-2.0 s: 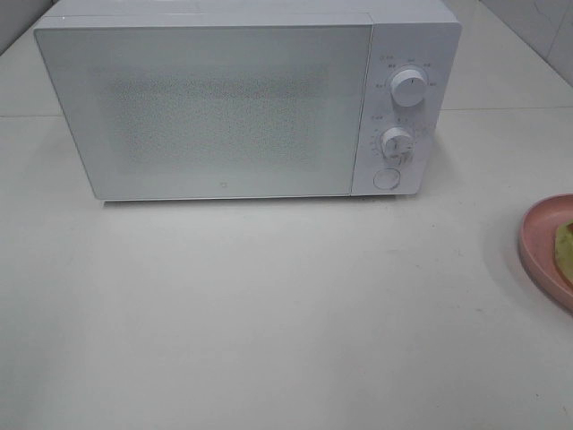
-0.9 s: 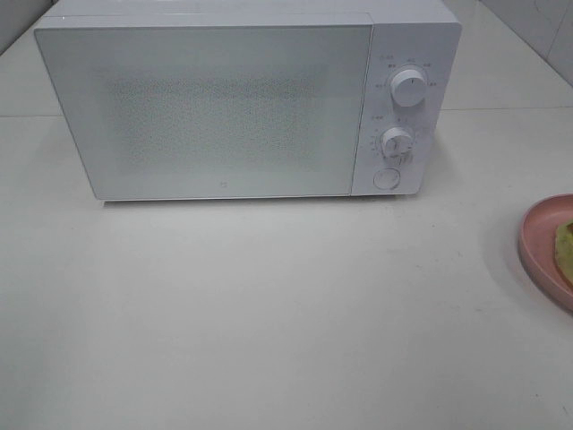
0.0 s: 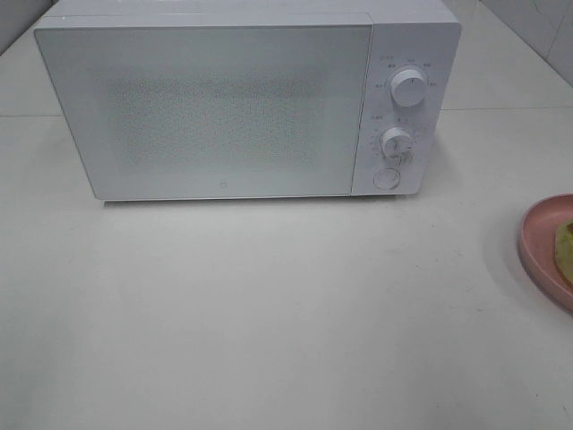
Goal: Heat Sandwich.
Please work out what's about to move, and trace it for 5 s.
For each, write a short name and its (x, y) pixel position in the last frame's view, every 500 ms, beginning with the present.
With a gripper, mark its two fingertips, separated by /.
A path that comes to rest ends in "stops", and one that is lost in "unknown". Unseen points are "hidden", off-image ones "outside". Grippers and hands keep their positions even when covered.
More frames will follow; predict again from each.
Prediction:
black robot gripper: outside outside (532, 93)/(571, 85) (510, 99)/(567, 96) (457, 143)/(534, 138) (414, 185)/(490, 178) (401, 205)/(472, 206) (415, 189)/(458, 225) (426, 186)/(432, 238) (423, 204)/(422, 226) (418, 201)/(418, 208)

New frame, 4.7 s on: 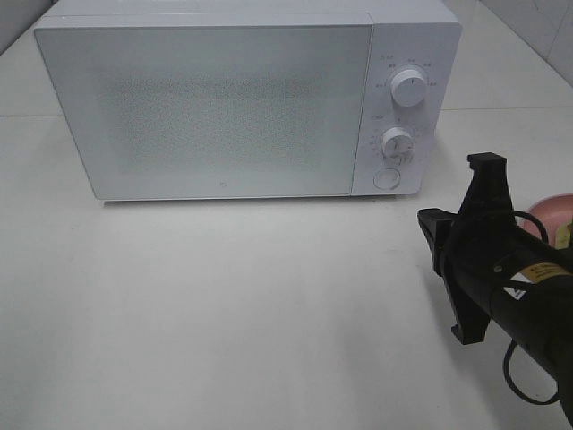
white microwave door: (215, 112) (215, 112) (215, 112) (215, 112) (215, 112) (215, 112) (207, 126) (167, 178) (133, 196) (127, 199) (127, 199)
black robot gripper: (421, 212)/(421, 219) (417, 193)/(417, 200) (413, 174)/(413, 180) (404, 171)/(404, 177) (395, 173)/(395, 179) (385, 174)/(385, 180) (381, 176)/(381, 181) (381, 176)/(381, 181) (380, 175)/(380, 181) (380, 176)/(380, 182) (389, 188)/(390, 193)

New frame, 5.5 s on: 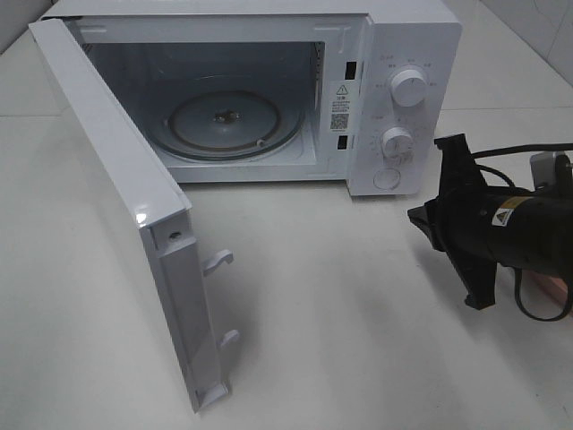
black robot gripper: (409, 211)/(410, 217) (419, 228)/(421, 233) (444, 258)/(467, 260) (479, 271)/(518, 267) (507, 262)/(548, 252) (514, 259)/(552, 245) (501, 278)/(534, 260) (492, 293)/(525, 273) (505, 293)/(530, 277) (528, 289)/(540, 279) (532, 290)/(543, 281)

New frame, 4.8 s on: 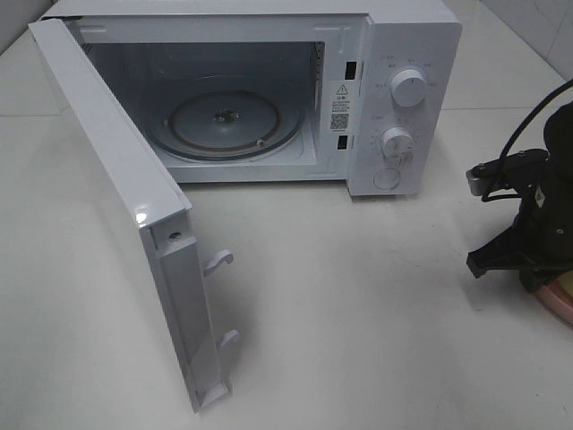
pink plate: (571, 268) (571, 261) (571, 253) (571, 248) (571, 245) (571, 241) (555, 236) (510, 226) (466, 215) (428, 212) (397, 216)
sandwich: (571, 257) hidden hidden hidden hidden hidden hidden hidden (478, 193) (444, 192) (407, 195)
black robot gripper: (529, 290)/(541, 280) (536, 291)/(547, 281) (542, 291)/(552, 281) (552, 298)/(561, 287) (561, 305)/(569, 294) (560, 301)/(567, 289) (544, 296)/(549, 282) (520, 285)/(523, 270) (495, 274)/(498, 259) (473, 269)/(475, 253) (454, 266)/(456, 250)

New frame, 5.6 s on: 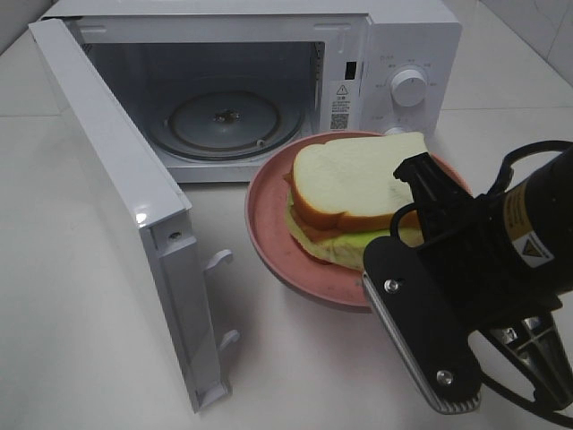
pink plate: (360, 220) (346, 212) (336, 202) (327, 192) (314, 183) (288, 179) (258, 167) (242, 153) (232, 139) (235, 133) (240, 123)
sandwich: (362, 198) (350, 190) (340, 182) (331, 172) (319, 165) (294, 163) (265, 153) (250, 140) (240, 126) (242, 121) (246, 112)
black robot gripper: (432, 263)/(433, 247) (420, 253)/(422, 237) (409, 241)/(411, 226) (399, 229)/(401, 215) (384, 217)/(386, 204) (350, 207)/(352, 194) (313, 191)/(315, 179) (290, 176)/(291, 164) (271, 162)/(273, 151) (262, 157)/(264, 147) (255, 149)/(256, 139)

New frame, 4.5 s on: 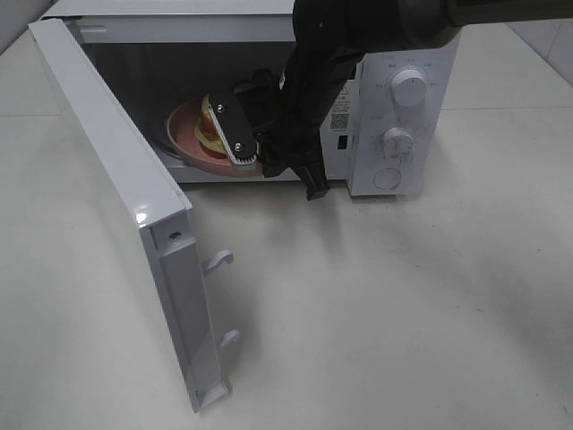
pink plate: (235, 133) (240, 123) (234, 114) (230, 111) stops
sandwich: (242, 121) (246, 112) (239, 104) stops
black robot gripper: (262, 157)/(264, 147) (255, 149)/(256, 139) (244, 140)/(244, 131) (238, 141)/(240, 126) (237, 154)/(240, 118) (240, 165)/(245, 108) (252, 169)/(257, 107) (271, 180)/(275, 110) (290, 187)/(295, 114) (309, 196)/(315, 120) (329, 209)/(336, 128)

